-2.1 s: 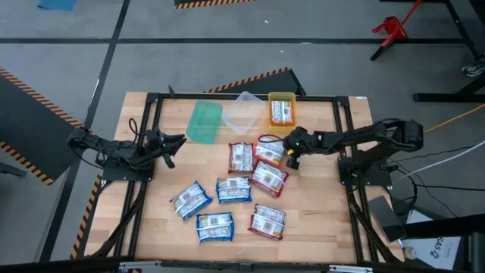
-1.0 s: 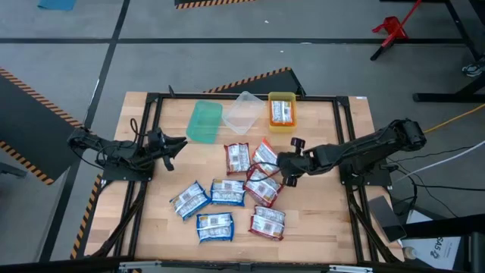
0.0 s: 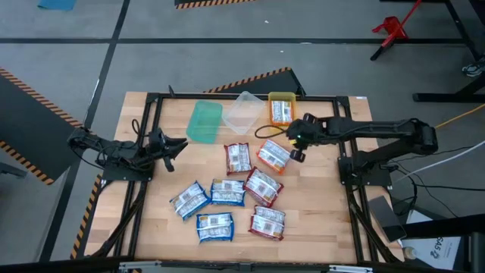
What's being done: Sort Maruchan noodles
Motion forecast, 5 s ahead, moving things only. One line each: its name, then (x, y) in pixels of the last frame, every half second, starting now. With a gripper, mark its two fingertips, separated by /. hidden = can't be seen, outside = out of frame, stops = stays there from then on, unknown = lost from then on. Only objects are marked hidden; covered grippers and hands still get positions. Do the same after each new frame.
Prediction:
orange noodle packet: (274, 155) (274, 155) (273, 156) (273, 156) (272, 156) (268, 155) (269, 143) (274, 120) (281, 101) (289, 100) (287, 111)
robot's right gripper: (293, 141)/(294, 137) (290, 156)/(294, 143) (286, 160)/(289, 147) (286, 158)/(287, 152) (286, 154)/(287, 154) (280, 147)/(280, 147) (278, 132)/(278, 132) (279, 113)/(279, 113) (291, 86)/(291, 86) (290, 86)/(290, 86) (288, 91)/(288, 91)

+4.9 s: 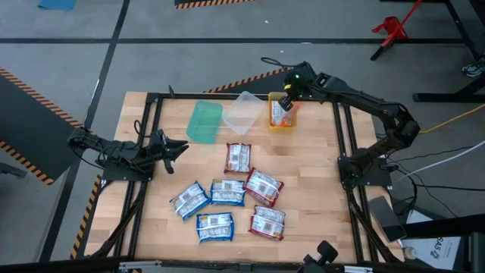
orange noodle packet: (288, 110) (286, 113) (287, 114) (288, 114) (283, 108) (279, 110) (276, 110) (276, 109) (277, 109) (278, 110) (280, 112)
robot's right gripper: (288, 91)/(288, 91) (297, 108)/(299, 103) (301, 117)/(304, 108) (292, 108)/(295, 102) (276, 97)/(279, 91) (279, 113)/(282, 107) (276, 106)/(280, 100) (262, 114)/(264, 108) (273, 114)/(275, 108) (259, 112)/(261, 105) (269, 113)/(271, 107)

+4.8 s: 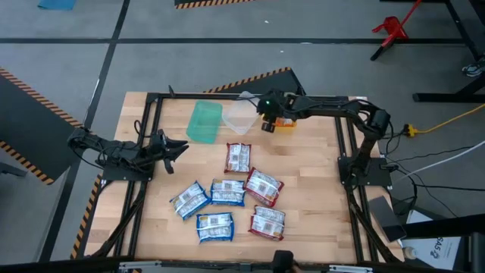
robot's right gripper: (263, 114)/(265, 108) (276, 118)/(278, 112) (272, 109)/(274, 102) (278, 116)/(280, 110) (279, 106)/(281, 100) (279, 109)/(281, 103) (280, 97)/(283, 91) (288, 148)/(289, 141) (270, 183)/(273, 167) (264, 188)/(268, 172) (265, 184)/(268, 177)

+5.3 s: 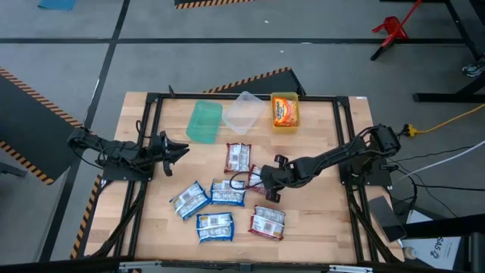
red noodle packet: (264, 181) (263, 182) (262, 182) (261, 183) (260, 182) (258, 181) (258, 172) (251, 140) (250, 107) (250, 100) (249, 104)
robot's right gripper: (267, 180)/(267, 180) (260, 170)/(260, 170) (255, 180)/(256, 173) (258, 186)/(263, 172) (262, 182)/(265, 171) (259, 181)/(260, 180) (258, 173)/(258, 173) (250, 140)/(250, 140) (254, 102)/(254, 102) (249, 95)/(249, 95) (251, 99)/(251, 99)

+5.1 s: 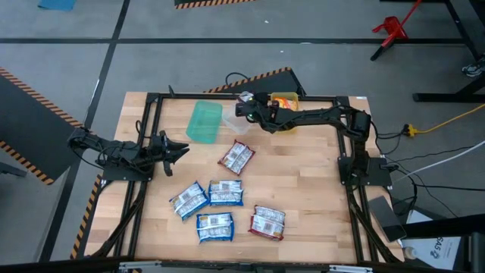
red noodle packet: (249, 105) (247, 107) (247, 108) (244, 112) (242, 115) stops
robot's right gripper: (252, 99)/(252, 99) (247, 102)/(249, 102) (246, 105)/(252, 101) (261, 111)/(266, 105) (242, 120)/(247, 114) (237, 112)/(241, 106) (239, 146)/(237, 139) (237, 163)/(231, 152) (236, 165)/(233, 159) (235, 160)/(235, 160) (237, 154)/(237, 154)

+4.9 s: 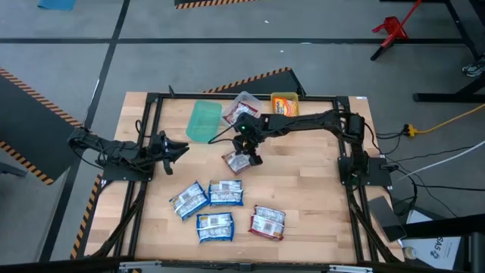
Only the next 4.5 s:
robot's right gripper: (237, 155)/(237, 155) (246, 151)/(245, 148) (256, 159)/(254, 151) (241, 162)/(238, 151) (237, 166)/(234, 155) (238, 167)/(235, 157) (238, 168)/(236, 160) (238, 164)/(238, 163) (237, 158)/(237, 158) (236, 154)/(236, 154)

